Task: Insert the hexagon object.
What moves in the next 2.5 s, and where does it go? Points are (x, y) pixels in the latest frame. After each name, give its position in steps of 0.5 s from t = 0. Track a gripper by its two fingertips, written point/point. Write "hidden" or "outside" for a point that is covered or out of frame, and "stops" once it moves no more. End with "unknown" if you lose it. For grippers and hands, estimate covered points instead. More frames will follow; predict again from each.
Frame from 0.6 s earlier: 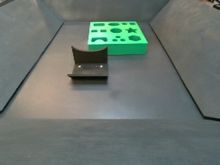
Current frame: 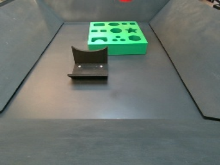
red hexagonal peg: (126, 0) (133, 8) (136, 22) (138, 25) (136, 26) (132, 30)
robot gripper: outside (127, 5)/(142, 5) (129, 19)/(144, 19) (131, 22)/(146, 22) (130, 24)/(144, 24) (126, 29)/(140, 28)

